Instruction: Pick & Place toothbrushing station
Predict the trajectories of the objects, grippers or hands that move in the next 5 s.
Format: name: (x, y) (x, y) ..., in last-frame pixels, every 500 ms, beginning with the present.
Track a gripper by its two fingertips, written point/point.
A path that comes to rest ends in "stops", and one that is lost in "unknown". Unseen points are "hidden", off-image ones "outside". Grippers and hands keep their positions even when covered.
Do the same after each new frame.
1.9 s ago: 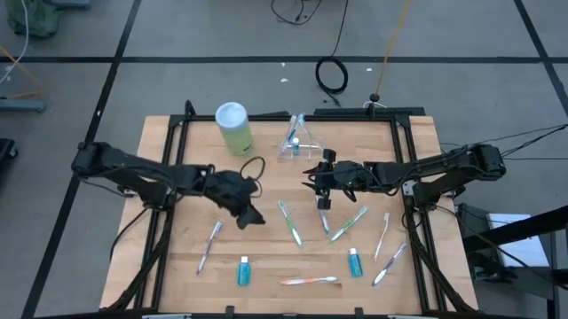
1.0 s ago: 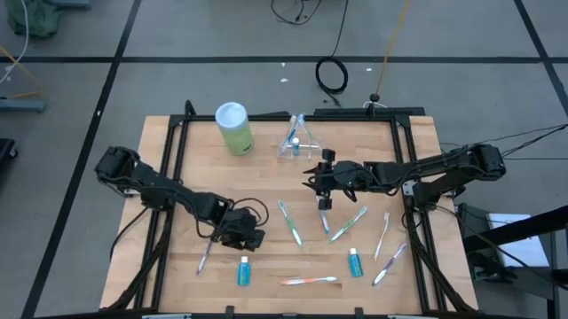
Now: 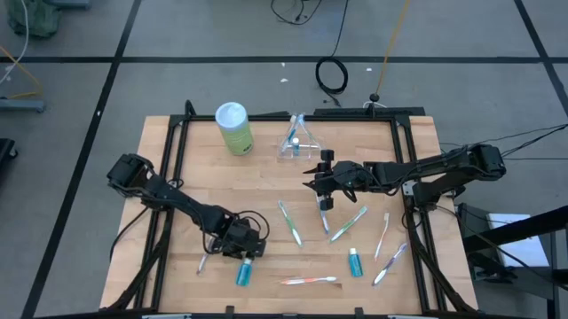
small blue mouthwash bottle: (244, 271) (243, 271) (248, 263) (266, 234) (289, 182) (299, 135) (306, 134) (305, 135) (300, 138) (302, 142) (304, 142)
robot's left gripper: (242, 259)/(253, 260) (243, 260)/(248, 262) (246, 256)/(251, 258) (266, 223)/(270, 225) (298, 172)/(300, 174) (291, 124)/(294, 127) (304, 128)/(307, 132) (302, 127)/(306, 130) (297, 131)/(301, 134) stops
robot's right gripper: (303, 182)/(304, 173) (303, 182)/(304, 173) (303, 182)/(304, 173) (323, 173)/(324, 165) (330, 165)/(331, 157) (331, 161)/(333, 153) (330, 160)/(332, 152) (330, 160)/(332, 152) (330, 160)/(332, 152) (330, 160)/(332, 152) (328, 155)/(331, 146)

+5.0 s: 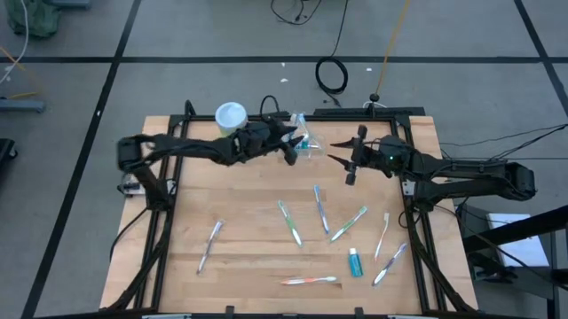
green and white toothbrush: (349, 224) (349, 224) (349, 224) (348, 224) (348, 225) (347, 225) (343, 220) (337, 214) (328, 164) (330, 132) (324, 137)
robot's left gripper: (297, 129)/(303, 138) (281, 152)/(285, 162) (281, 151)/(285, 162) (281, 151)/(285, 162) (281, 151)/(285, 162) (283, 149)/(287, 161) stops
robot's right gripper: (328, 154)/(330, 145) (326, 165)/(327, 156) (326, 215)/(327, 208) (347, 218)/(351, 214) (354, 216)/(360, 215) (356, 215)/(363, 215) (358, 212)/(360, 212) (341, 199)/(341, 199) (333, 148)/(333, 148) (338, 127)/(338, 127) (330, 131)/(330, 131)

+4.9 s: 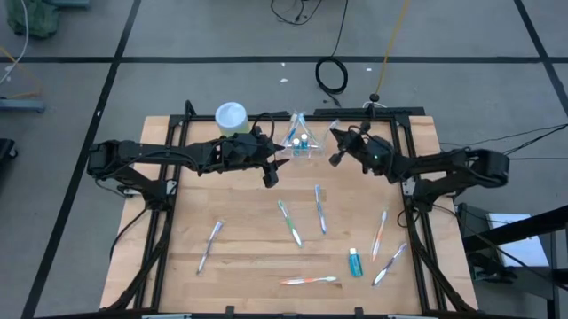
green and white toothbrush: (326, 136) (318, 140) (313, 137) stops
purple and white toothbrush: (209, 247) (209, 247) (209, 247) (209, 247) (208, 249) (205, 243) (252, 203) (284, 146) (288, 131) stops
robot's left gripper: (285, 148)/(289, 159) (274, 157)/(278, 167) (224, 195)/(231, 203) (200, 221)/(208, 228) (205, 231)/(212, 238) (208, 228)/(211, 232) (255, 204)/(255, 205) (288, 129)/(288, 129) (288, 122)/(288, 122) (286, 126)/(287, 127) (283, 130)/(285, 131)
robot's right gripper: (331, 129)/(331, 129) (324, 138)/(325, 137) (323, 141)/(327, 134) stops

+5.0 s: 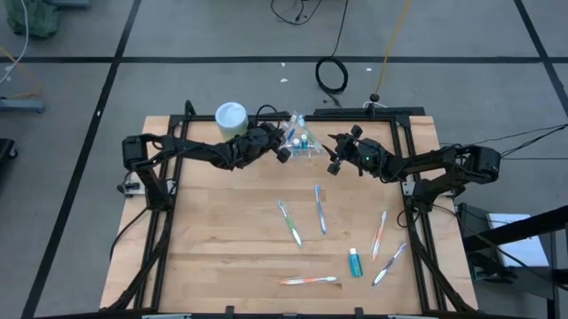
robot's left gripper: (283, 130)/(285, 131) (280, 131)/(285, 135) (282, 133)/(286, 137) (285, 135)/(289, 140) (287, 147)/(290, 153) (290, 154)/(293, 160) stops
robot's right gripper: (322, 144)/(328, 136) (322, 144)/(328, 136) (322, 144)/(328, 136) (322, 145)/(328, 136) (321, 140)/(327, 132) (318, 172)/(320, 161) (332, 242)/(330, 232) (325, 251)/(322, 239) (306, 234)/(308, 221) (337, 260)/(346, 254) (350, 256)/(360, 252)

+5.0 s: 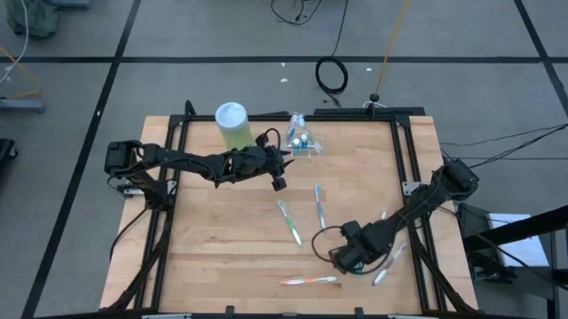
small blue mouthwash bottle: (355, 263) (356, 264) (360, 265) hidden (321, 183) (309, 163) (296, 143) (296, 139) (296, 141) (296, 145) (296, 147)
robot's left gripper: (291, 153)/(294, 160) (291, 153)/(294, 160) (290, 154)/(293, 160) (288, 155)/(291, 162) (286, 160)/(289, 166) stops
robot's right gripper: (350, 256)/(360, 252) (350, 256)/(359, 253) (353, 256)/(357, 253) (337, 240)/(341, 237) (321, 189)/(323, 183) (304, 154)/(306, 149) (289, 138)/(292, 133) (292, 135)/(295, 130) (291, 137)/(295, 132) (290, 142)/(293, 137) (291, 145)/(296, 137)

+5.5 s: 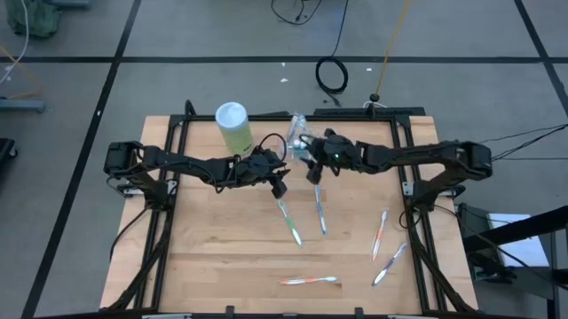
blue and white toothbrush: (320, 209) (320, 209) (320, 209) (320, 209) (320, 209) (320, 209) (321, 208) (317, 189) (315, 166) (315, 142) (314, 128)
robot's right gripper: (300, 158)/(304, 149) (311, 182)/(315, 173) (322, 192)/(328, 186) (320, 194)/(326, 189) (318, 195)/(323, 190) (316, 196)/(321, 191) (318, 195)/(320, 194) (311, 188)/(311, 188) (317, 139)/(317, 139) (312, 127)/(312, 127) (314, 124)/(314, 124)

